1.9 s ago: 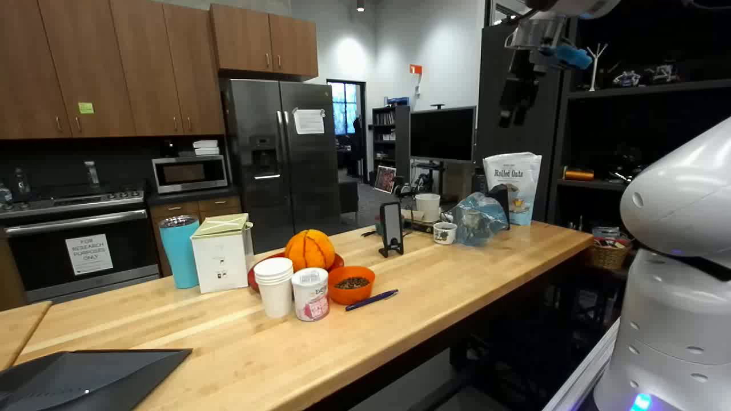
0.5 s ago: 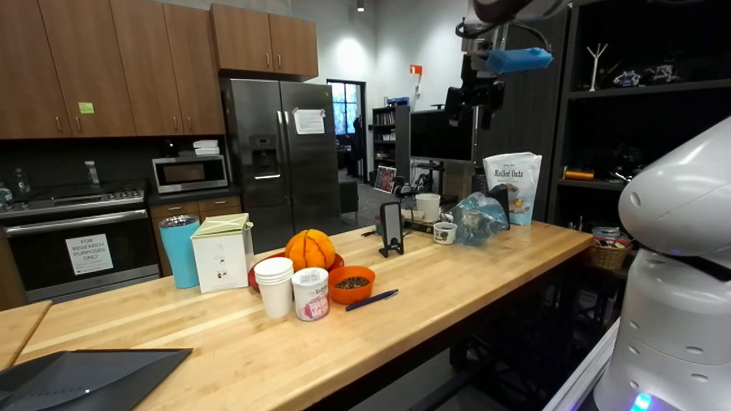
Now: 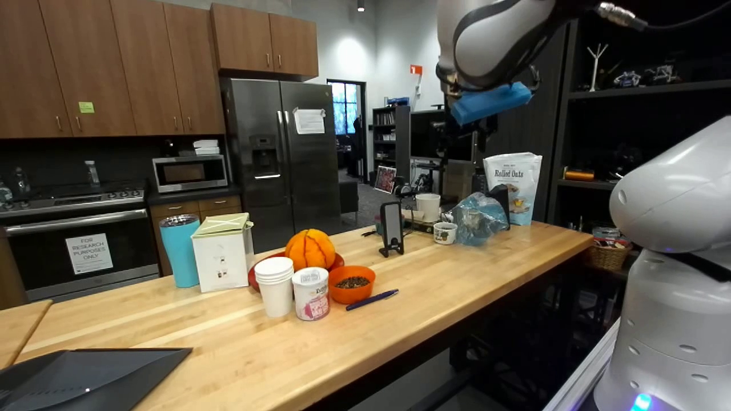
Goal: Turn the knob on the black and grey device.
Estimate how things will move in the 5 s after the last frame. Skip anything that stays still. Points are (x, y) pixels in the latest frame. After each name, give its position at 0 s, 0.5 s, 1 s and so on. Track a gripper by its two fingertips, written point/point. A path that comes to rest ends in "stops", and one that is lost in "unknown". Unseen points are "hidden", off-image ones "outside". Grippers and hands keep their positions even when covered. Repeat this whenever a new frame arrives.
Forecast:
gripper: (480, 153)/(446, 165) (487, 159)/(453, 173) (492, 164)/(454, 174) (494, 175)/(457, 183) (491, 166)/(454, 172) (472, 143)/(438, 153) (468, 140)/(436, 156) (471, 139)/(438, 155) (456, 124)/(424, 143) (424, 137)/(401, 162) (433, 177)/(412, 200)

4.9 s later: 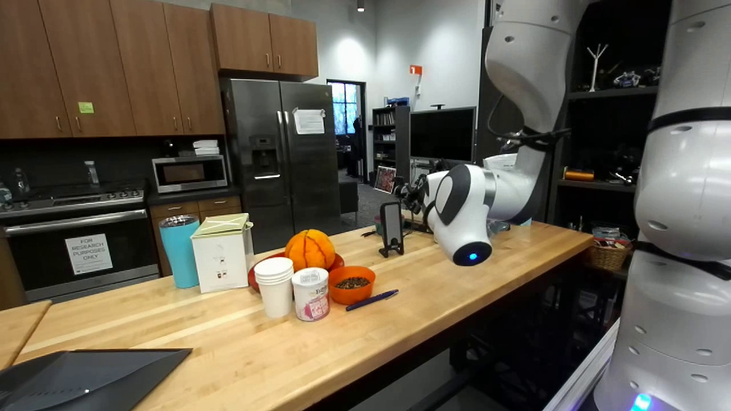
gripper: (430, 165)/(409, 188) (434, 184)/(414, 206) (411, 187)/(392, 212) (393, 205)/(377, 232) (391, 209)/(376, 237) (369, 229)/(357, 263) (384, 223)/(374, 255) (398, 213)/(389, 243) (390, 214)/(384, 243) (396, 212)/(392, 240) (389, 221)/(387, 250)

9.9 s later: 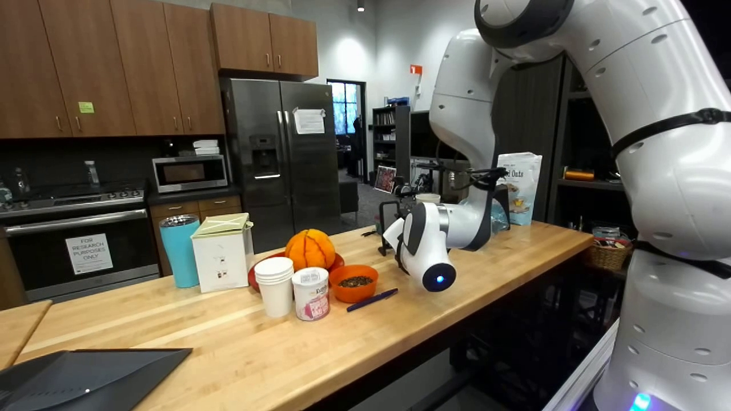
gripper: (396, 216)/(394, 243) (396, 216)/(393, 242) (395, 222)/(393, 236) (391, 224)/(390, 238) (390, 223)/(387, 250) (391, 224)/(387, 249) (397, 221)/(393, 245) (396, 225)/(394, 237) (395, 220)/(391, 243) (386, 220)/(383, 241) (383, 224)/(381, 240)

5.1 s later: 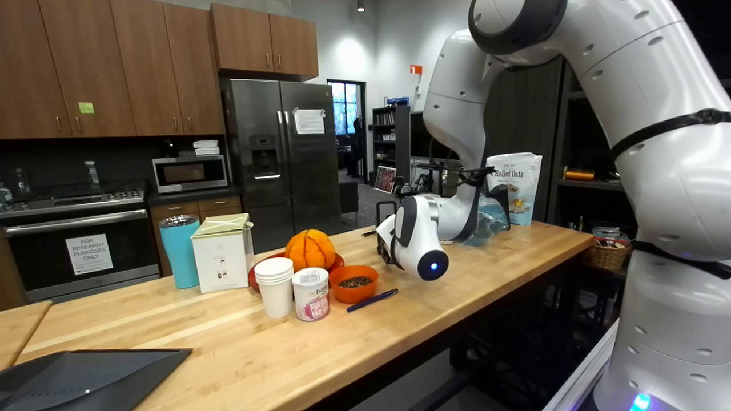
black and grey device: (387, 228) (387, 228) (387, 227) (387, 225) (384, 226) (382, 226) (384, 225) (387, 223) (381, 229) (376, 237) (364, 239)
gripper: (383, 223)/(381, 243) (386, 222)/(383, 248) (388, 224)/(385, 244) (387, 234)/(386, 239) (383, 235)/(383, 240) (378, 237)/(378, 241) (385, 234)/(385, 238) (388, 233)/(388, 237) (389, 232)/(390, 236) (388, 233)/(389, 237) (374, 237)/(374, 242)

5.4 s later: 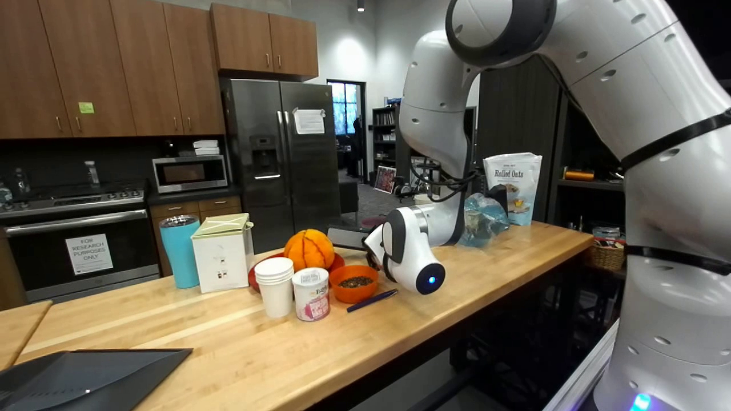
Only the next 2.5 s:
black and grey device: (354, 241) (341, 239) stops
gripper: (364, 239)/(363, 243) (352, 240)/(351, 245) (341, 239)/(338, 249) (354, 227)/(349, 252) (364, 215)/(360, 243) (365, 200)/(363, 229)

